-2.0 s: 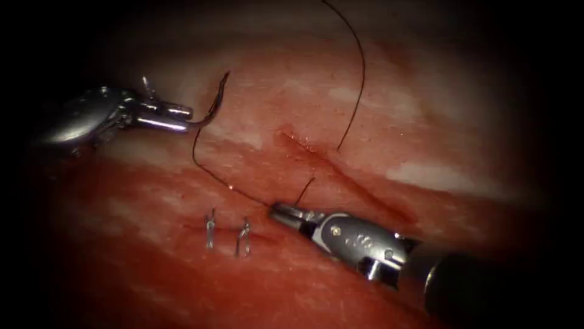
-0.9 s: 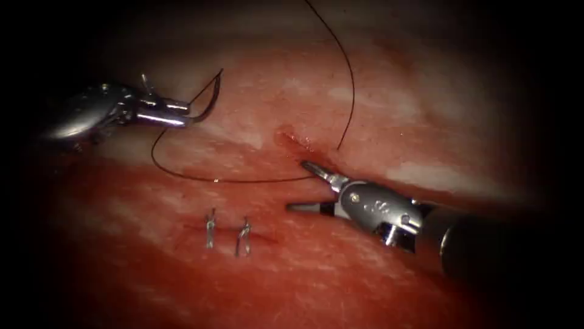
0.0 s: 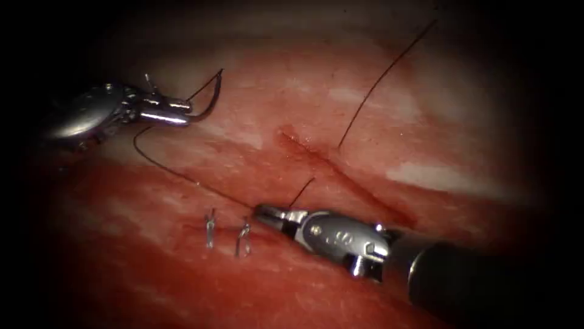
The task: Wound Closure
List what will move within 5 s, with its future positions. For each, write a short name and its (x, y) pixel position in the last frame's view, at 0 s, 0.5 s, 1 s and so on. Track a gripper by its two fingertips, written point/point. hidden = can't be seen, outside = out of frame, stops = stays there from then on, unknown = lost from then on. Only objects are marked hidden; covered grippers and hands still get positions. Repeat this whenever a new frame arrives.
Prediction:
black suture thread: (267, 144) (255, 148) (248, 114) (250, 108) (251, 102) (248, 124) (244, 139) (238, 142) (235, 145) (235, 146) (237, 133)
right gripper: (257, 208)/(254, 216) (234, 234)/(230, 243) (270, 186)/(260, 237) (276, 180)/(270, 209) (283, 175)/(280, 181) (249, 219)/(246, 227) (240, 235)/(237, 252) (268, 207)/(264, 246) (288, 186)/(284, 234) (304, 171)/(298, 218) (285, 179)/(283, 186)

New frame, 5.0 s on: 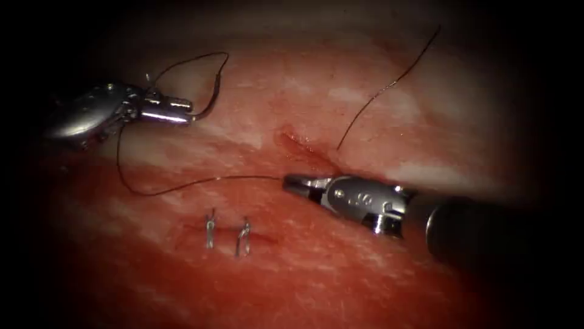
curved metal suture needle: (189, 102) (189, 102) (189, 101) (212, 108) (221, 125) (211, 142) (207, 139) (208, 137) stops
black suture thread: (237, 133) (233, 146) (217, 178) (217, 189) (210, 200) (200, 200) (199, 186) (201, 184) stops
left gripper: (193, 105)/(191, 119) (193, 105)/(191, 119) (193, 104)/(191, 117) (217, 113)/(216, 126) (230, 119)/(231, 137) (218, 114)/(222, 153) (208, 106)/(213, 164) (220, 109)/(226, 164) (225, 113)/(230, 164) (227, 116)/(231, 164) (228, 118)/(232, 165)
right gripper: (285, 179)/(283, 186) (269, 216)/(267, 224) (230, 260)/(227, 269) (227, 260)/(224, 296) (236, 264)/(234, 317) (274, 266)/(271, 320) (331, 223)/(323, 268) (390, 132)/(373, 150) (384, 116)/(377, 121) (378, 112)/(374, 116) (361, 117)/(358, 121)

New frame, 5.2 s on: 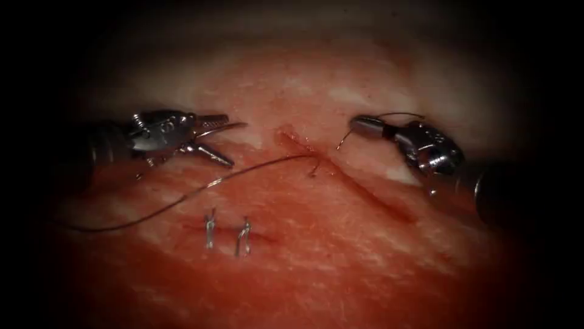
right gripper: (352, 120)/(349, 124) (371, 120)/(363, 129) (376, 116)/(369, 123) (375, 110)/(372, 113) (374, 113)/(364, 128) (373, 118)/(364, 130) (370, 120)/(366, 123) (361, 115)/(359, 118) (362, 113)/(359, 110) (366, 118)/(363, 107) (365, 124)/(363, 109)

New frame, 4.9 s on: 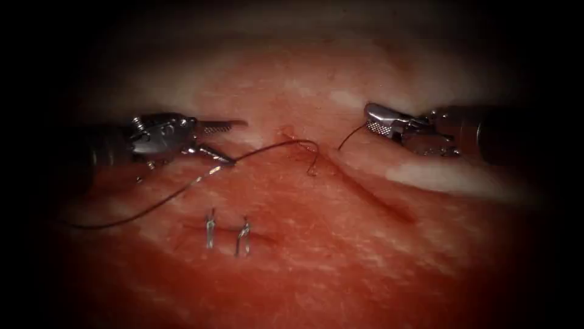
curved metal suture needle: (208, 131) (208, 131) (208, 130) (208, 130) (208, 129) (208, 128) (209, 127) (210, 125) (210, 122) (203, 118) (203, 127)
black suture thread: (201, 174) (201, 171) (201, 153) (203, 123) (201, 127) (201, 131) (201, 137) (201, 143) (210, 119) (194, 105) (191, 118)
left gripper: (231, 125)/(235, 164) (231, 125)/(235, 164) (231, 126)/(235, 164) (232, 126)/(235, 165) (232, 127)/(235, 166) (231, 128)/(234, 166) (230, 128)/(233, 166) (229, 128)/(233, 165) (186, 105)/(187, 144) (104, 88)/(95, 143) (130, 91)/(110, 160)
right gripper: (367, 125)/(365, 108) (358, 118)/(357, 111) (346, 126)/(343, 127) (331, 145)/(327, 151) (333, 138)/(328, 143) (333, 131)/(328, 137) (330, 126)/(325, 133) (327, 122)/(322, 128) (344, 114)/(329, 146) (391, 121)/(379, 160) (379, 141)/(367, 178)

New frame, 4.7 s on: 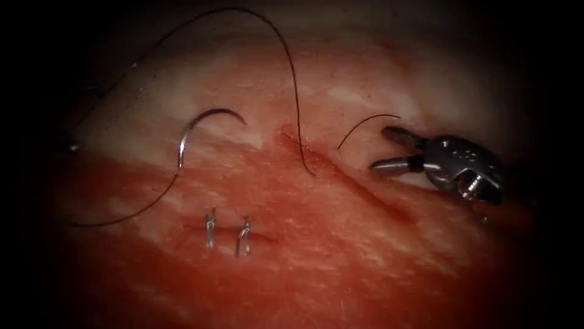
curved metal suture needle: (203, 127) (203, 127) (203, 124) (203, 122) (203, 121) (206, 118) (208, 114) (209, 114) (207, 127) (208, 126) (209, 119)
black suture thread: (185, 115) (194, 120) (205, 122) (218, 124) (238, 127) (243, 122) (247, 117) (252, 117) (256, 141) (256, 152) (260, 144)
left gripper: (102, 90)/(78, 148) (149, 91)/(131, 167) (147, 115)/(140, 156) (152, 137)/(153, 149) (181, 143)/(182, 154) (199, 125)/(200, 134) (216, 107)/(217, 115) (239, 104)/(240, 110) (284, 162)/(285, 168) (284, 166)/(285, 173) (282, 124)/(283, 132)
right gripper: (382, 131)/(370, 167) (377, 147)/(365, 186) (372, 155)/(360, 194) (370, 155)/(359, 189) (370, 131)/(367, 138) (343, 120)/(340, 127) (315, 108)/(313, 116) (294, 95)/(291, 108) (298, 76)/(284, 112) (294, 90)/(277, 136) (286, 118)/(272, 163)

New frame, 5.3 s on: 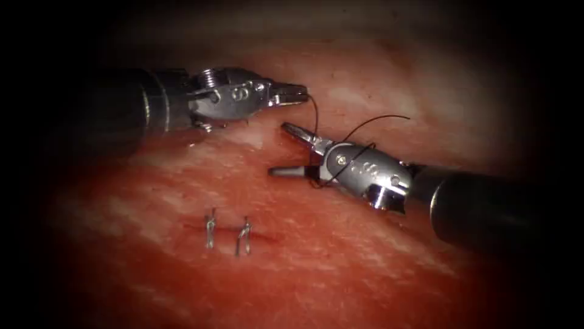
curved metal suture needle: (209, 119) (208, 122) (207, 126) (207, 128) (206, 129) (206, 129) (208, 124) (214, 113) (221, 103) (227, 103) (230, 103)
black suture thread: (266, 130) (269, 119) (263, 129) (255, 137) (250, 138) (249, 132) (250, 127) (255, 111) (264, 87) (262, 79) (266, 78)
left gripper: (308, 90)/(308, 98) (319, 95)/(320, 101) (317, 128)/(318, 134) (317, 146)/(318, 153) (324, 153)/(324, 160) (333, 145)/(332, 152) (324, 140)/(323, 145) (315, 103)/(314, 109) (314, 29)/(313, 35) outside outside
right gripper: (282, 125)/(268, 171) (283, 134)/(271, 183) (307, 111)/(282, 154) (331, 118)/(305, 144) (358, 122)/(331, 137) (371, 117)/(345, 128) (355, 111)/(338, 120) (332, 125)/(327, 131) (313, 153)/(309, 159) (303, 169)/(297, 175) (297, 180)/(292, 187)

